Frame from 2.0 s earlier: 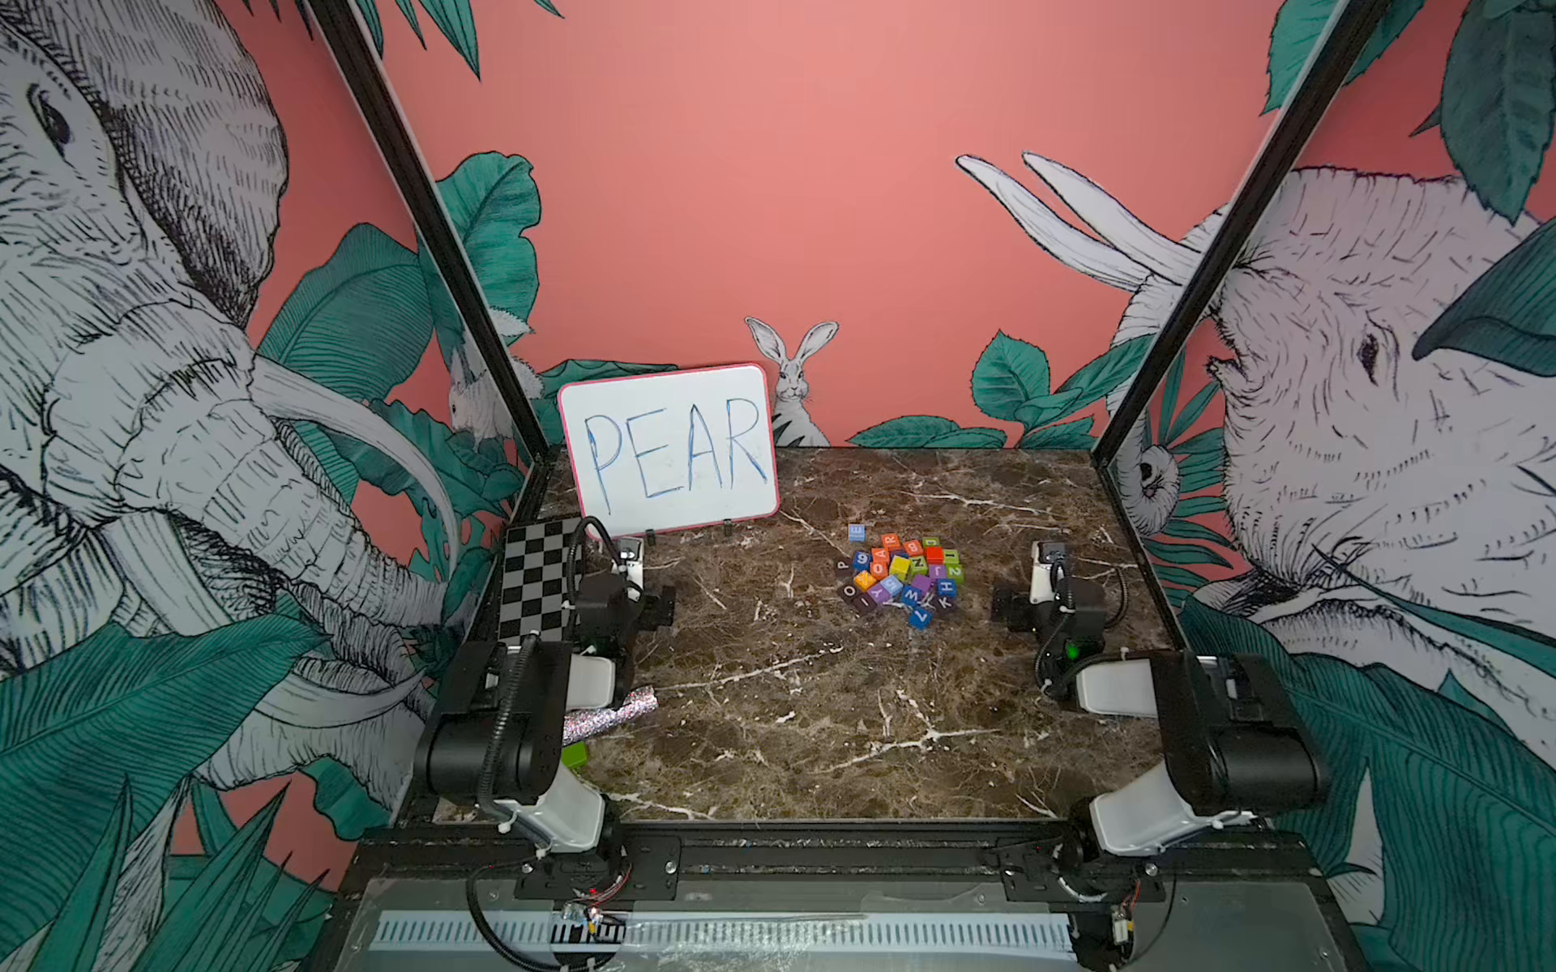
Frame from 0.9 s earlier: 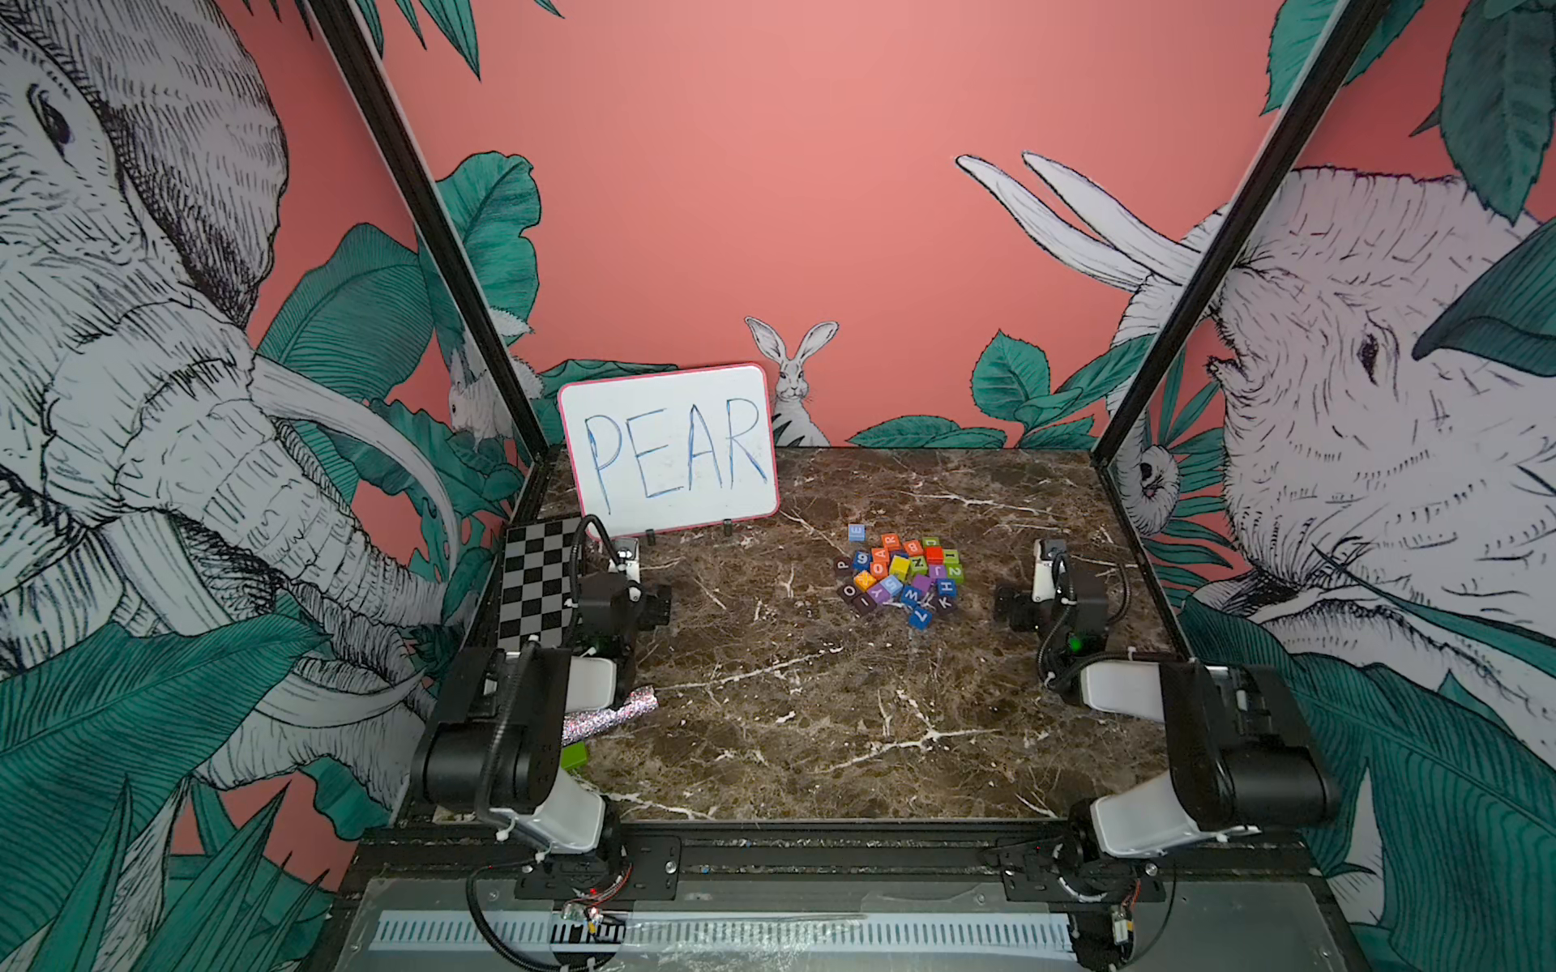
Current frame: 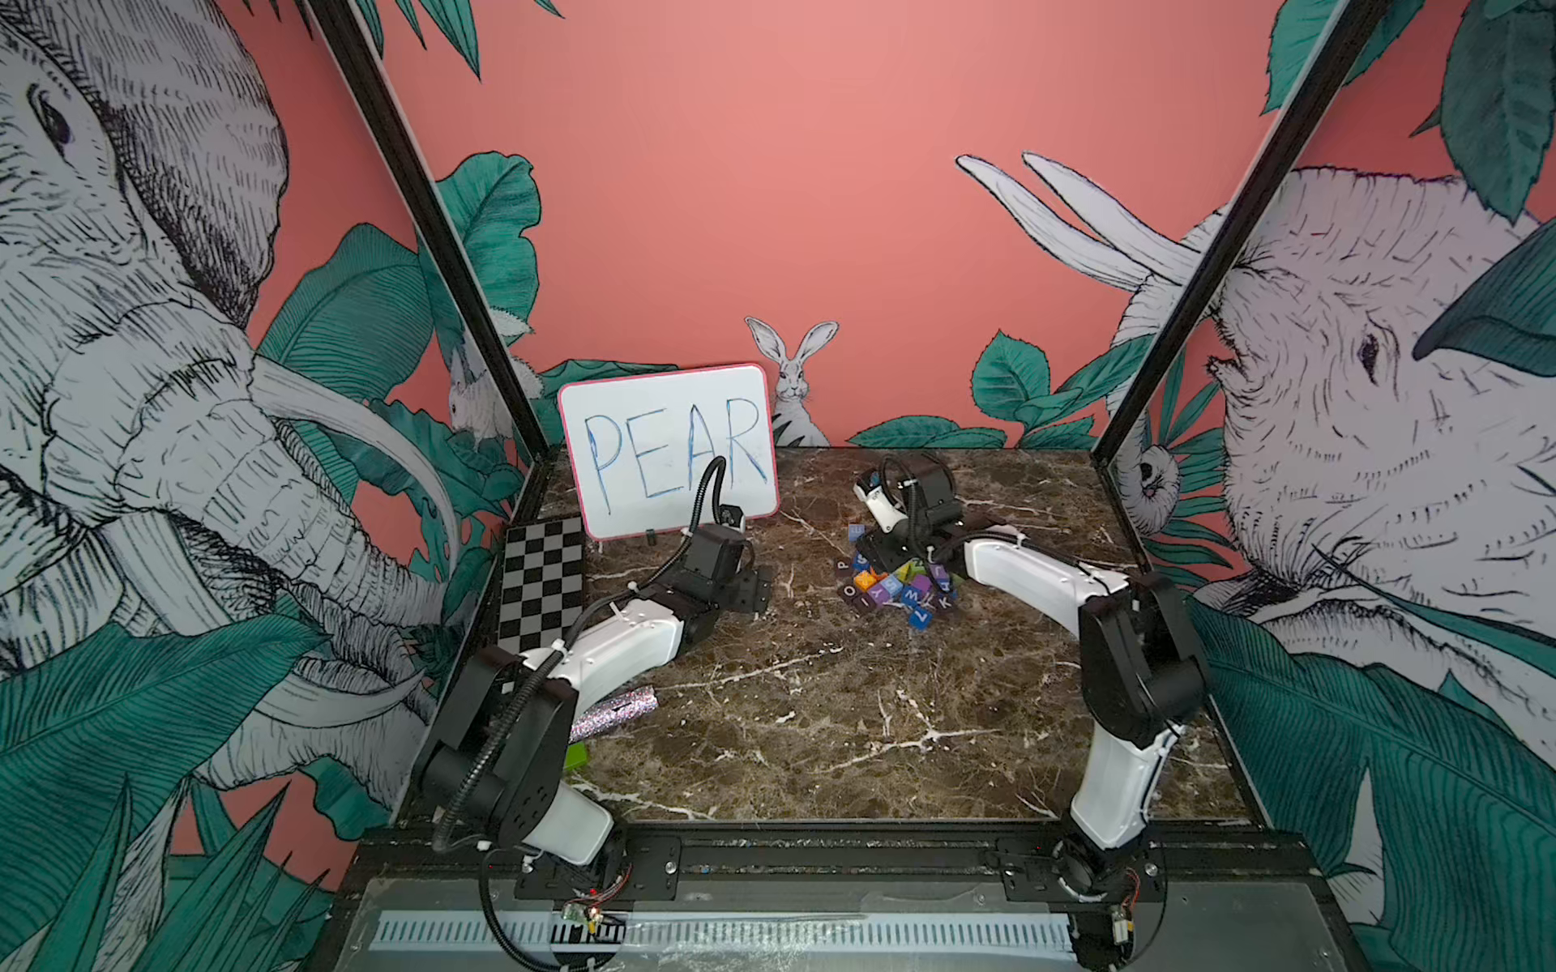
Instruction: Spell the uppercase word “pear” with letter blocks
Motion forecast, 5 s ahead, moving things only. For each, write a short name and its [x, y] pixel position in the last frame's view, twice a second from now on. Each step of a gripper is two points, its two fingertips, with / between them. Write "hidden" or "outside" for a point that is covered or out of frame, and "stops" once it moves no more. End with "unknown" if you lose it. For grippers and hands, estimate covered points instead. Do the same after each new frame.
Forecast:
dark brown letter block: [844, 566] [844, 566] [844, 566] [844, 566] [844, 566] [844, 566] [844, 566] [837, 561] [812, 552] [769, 564] [719, 573]
robot's left gripper: [711, 566]/[762, 574] [746, 574]/[792, 585] [747, 573]/[792, 582] [748, 575]/[794, 583] [751, 574]/[797, 580] [752, 574]/[797, 579] [752, 576]/[797, 581] [742, 575]/[787, 574] [722, 587]/[765, 574] [687, 598]/[731, 580] [664, 616]/[706, 591]
robot's right gripper: [858, 547]/[887, 528] [843, 567]/[853, 551] [839, 566]/[846, 551] [839, 567]/[846, 551] [839, 574]/[846, 557] [837, 570]/[844, 554] [836, 574]/[843, 557] [833, 571]/[839, 559] [806, 553]/[818, 547] [770, 567]/[784, 568] [715, 567]/[729, 571]

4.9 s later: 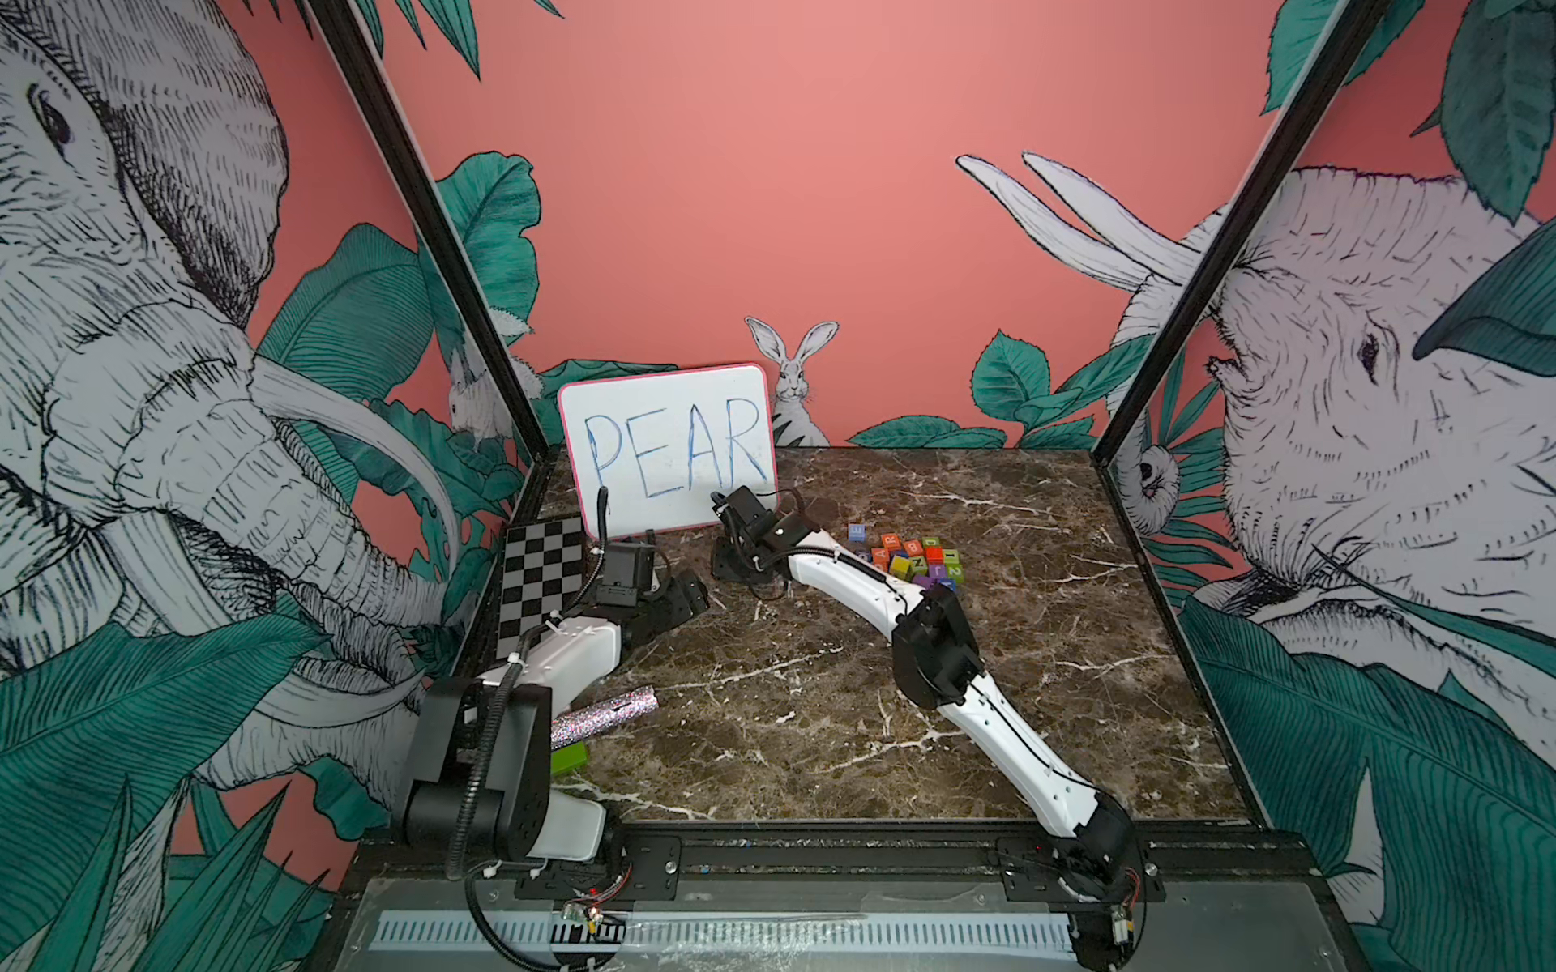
robot's left gripper: [664, 615]/[706, 591] [662, 616]/[704, 591] [664, 618]/[706, 593] [666, 618]/[708, 593] [666, 618]/[708, 593] [671, 617]/[712, 592] [732, 590]/[778, 576] [764, 572]/[809, 564] [776, 571]/[820, 565] stops
robot's right gripper: [716, 569]/[729, 572] [708, 563]/[727, 569] [703, 563]/[721, 569] [704, 567]/[722, 573] [702, 571]/[718, 577] [703, 572]/[722, 579] [786, 536]/[808, 538] [839, 525]/[862, 520] [860, 535]/[879, 521] stops

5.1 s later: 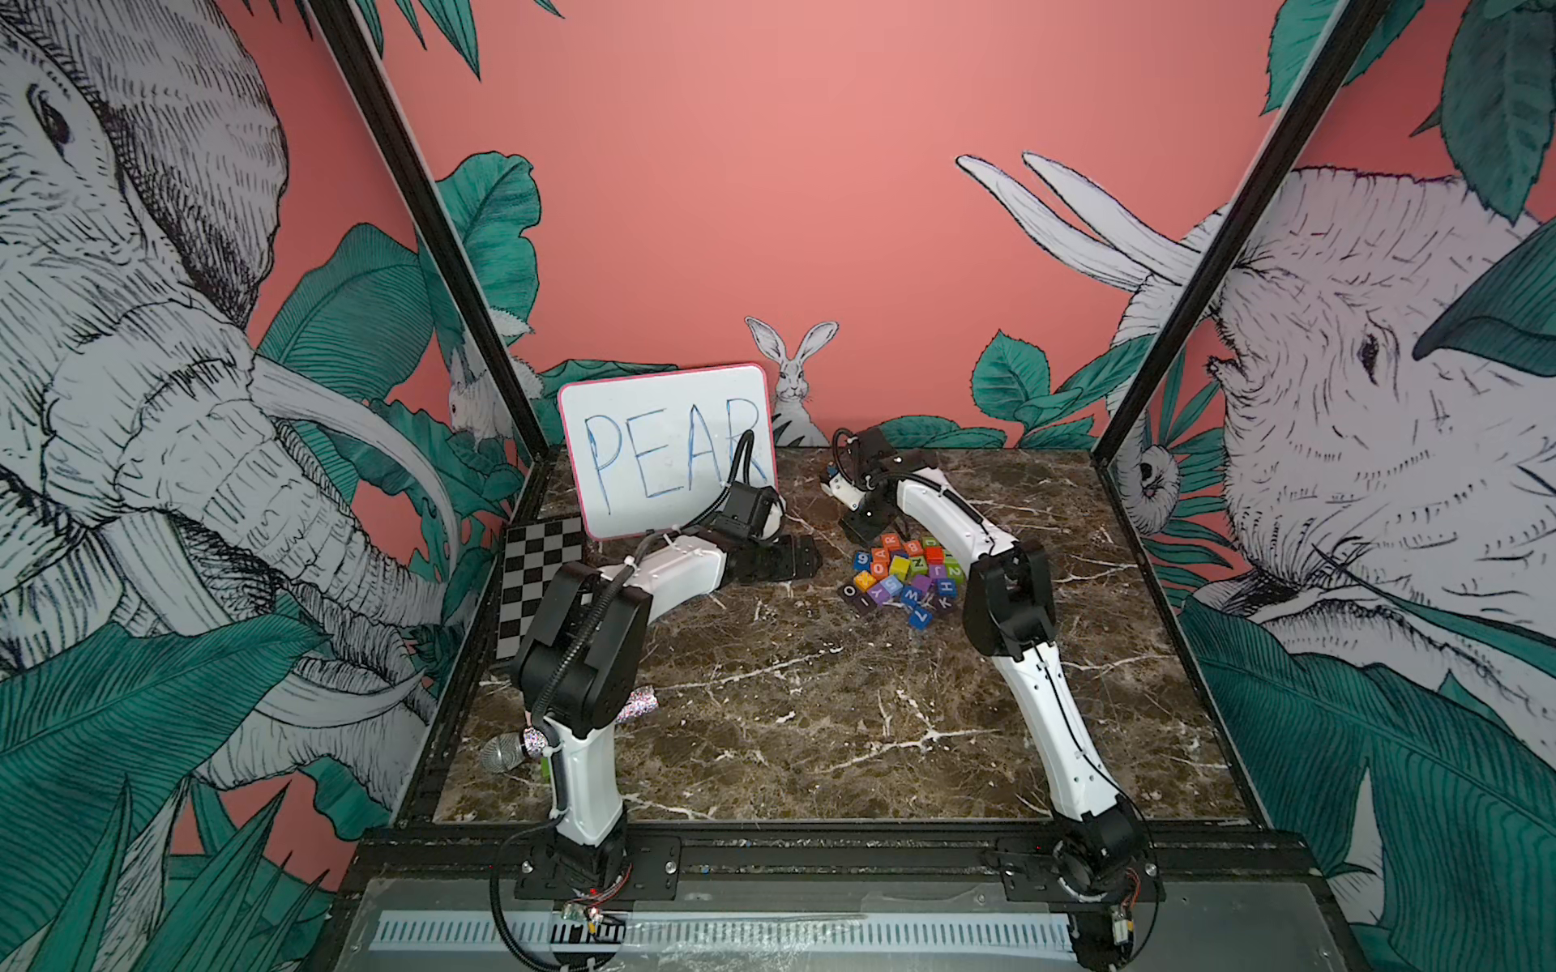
robot's left gripper: [778, 567]/[821, 561] [777, 567]/[821, 561] [777, 568]/[821, 560] [774, 574]/[818, 566] [773, 576]/[817, 568] [769, 574]/[815, 565] [753, 571]/[799, 559] [718, 583]/[764, 566] [692, 599]/[736, 577] stops
robot's right gripper: [849, 538]/[866, 522] [844, 538]/[860, 524] [844, 535]/[855, 525] [842, 536]/[860, 525] [846, 539]/[859, 532] [848, 538]/[860, 532] [839, 529]/[852, 525] [801, 525]/[815, 523] [765, 527]/[779, 526] [753, 533]/[766, 534] [741, 553]/[755, 556]

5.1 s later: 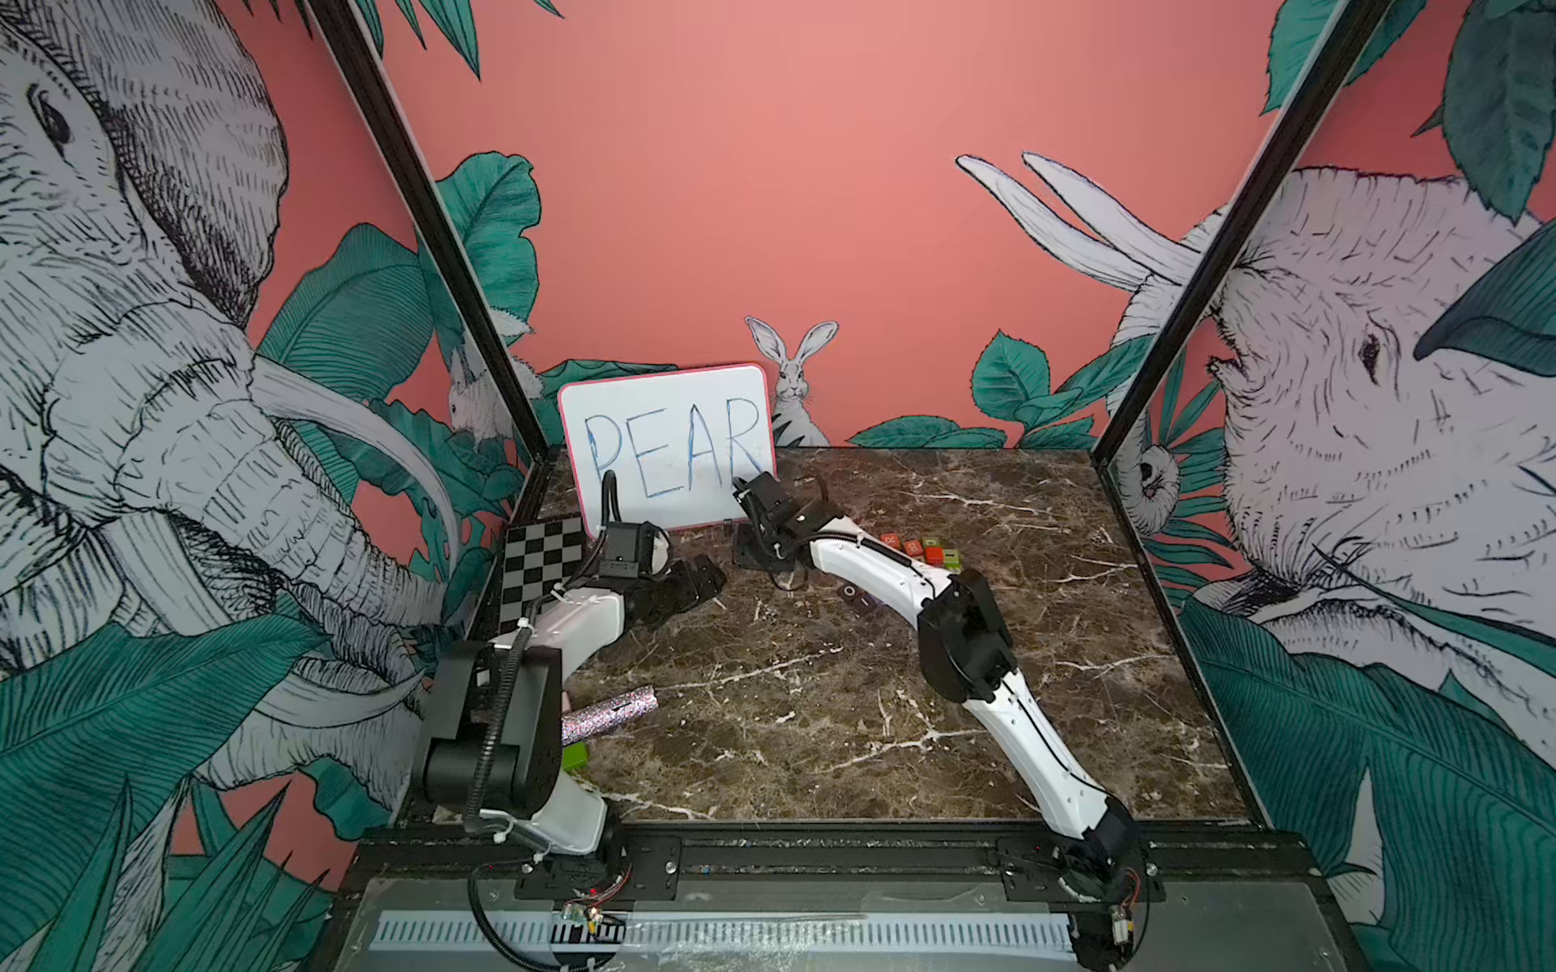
robot's left gripper: [684, 604]/[726, 579] [685, 606]/[726, 581] [686, 607]/[727, 581] [686, 607]/[727, 581] [684, 607]/[725, 580] [684, 607]/[725, 581] [684, 606]/[725, 580] [684, 606]/[725, 580] [684, 606]/[725, 580] [686, 598]/[726, 572] [729, 582]/[771, 564]
robot's right gripper: [738, 556]/[751, 559] [736, 569]/[750, 572] [734, 570]/[748, 573] [729, 568]/[743, 571] [728, 568]/[741, 571] [726, 566]/[739, 569] [724, 566]/[740, 569] [722, 566]/[740, 570] [721, 565]/[740, 569] [724, 551]/[746, 556] [787, 536]/[809, 535]

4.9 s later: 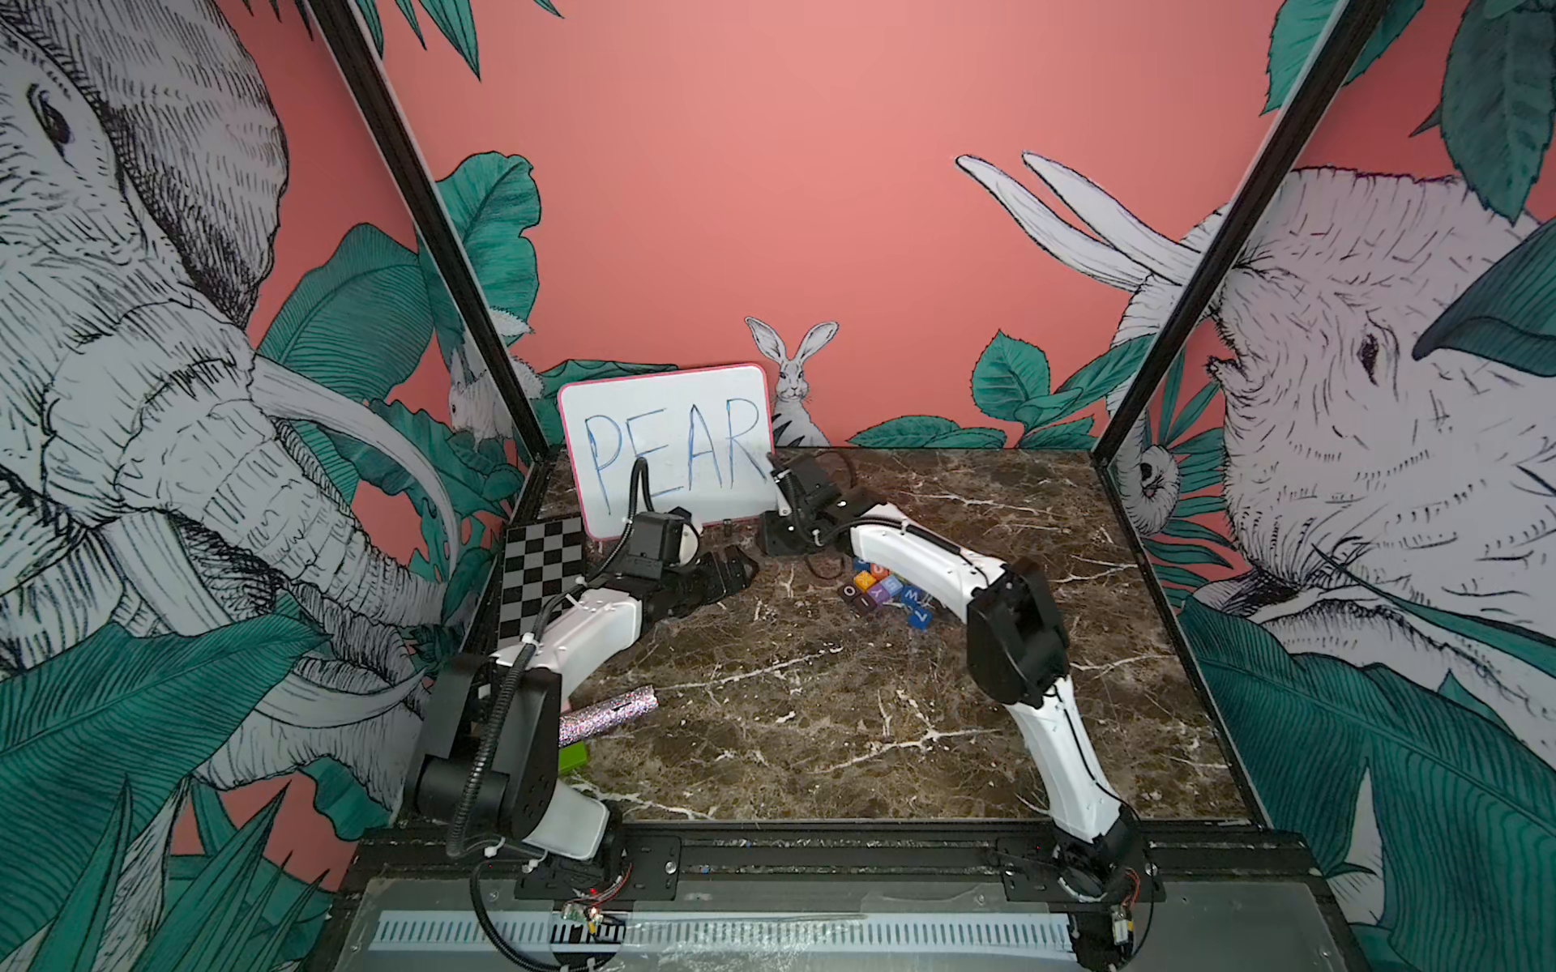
robot's left gripper: [716, 589]/[758, 569] [769, 574]/[812, 559] [777, 571]/[820, 557] [777, 571]/[820, 557] [776, 571]/[820, 557] [776, 571]/[819, 558] [774, 576]/[817, 562] stops
robot's right gripper: [756, 539]/[778, 540] [860, 541]/[881, 536] [869, 558]/[888, 552] [872, 552]/[893, 549] [871, 552]/[892, 550] [871, 550]/[891, 549] [873, 552]/[892, 551] [868, 553]/[890, 552] [872, 555]/[890, 554] [872, 552]/[888, 551] [870, 542]/[885, 542]

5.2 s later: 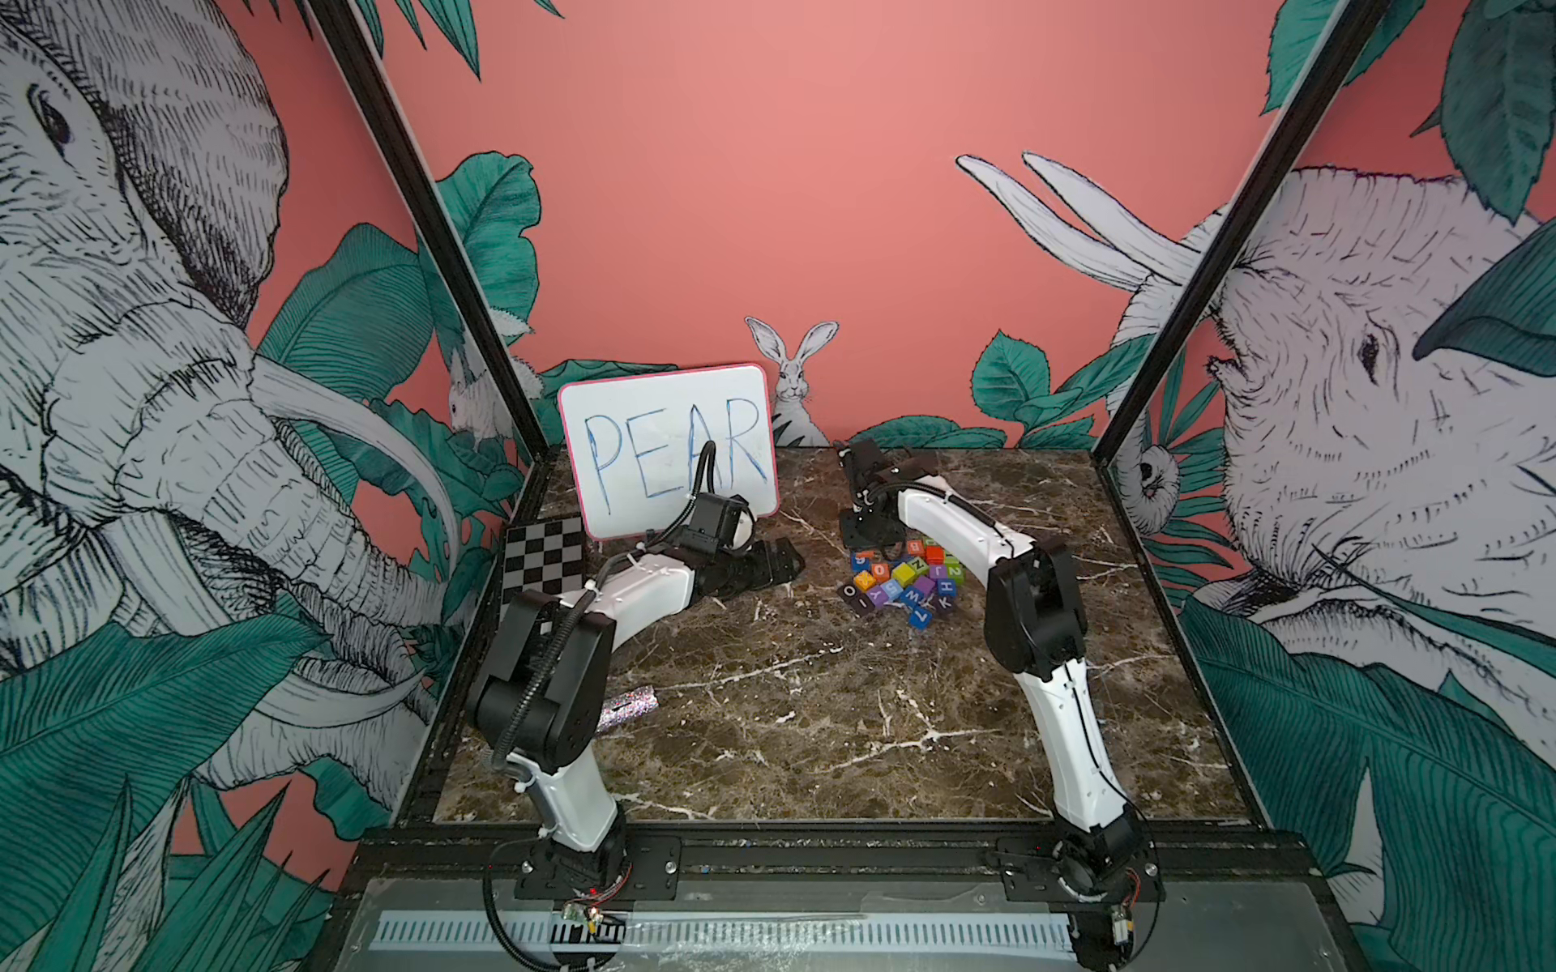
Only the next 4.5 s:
robot's left gripper: [759, 579]/[803, 564] [726, 603]/[768, 582] [727, 603]/[768, 583] [728, 601]/[769, 581] [729, 601]/[770, 581] [760, 589]/[798, 570] [766, 592]/[802, 574] [771, 587]/[805, 571] [775, 575]/[810, 561] [782, 569]/[808, 566]
robot's right gripper: [851, 545]/[865, 544] [781, 556]/[795, 554] [777, 567]/[795, 566] [770, 569]/[794, 570] [763, 576]/[787, 579] [796, 574]/[826, 576] [824, 545]/[871, 542] stops

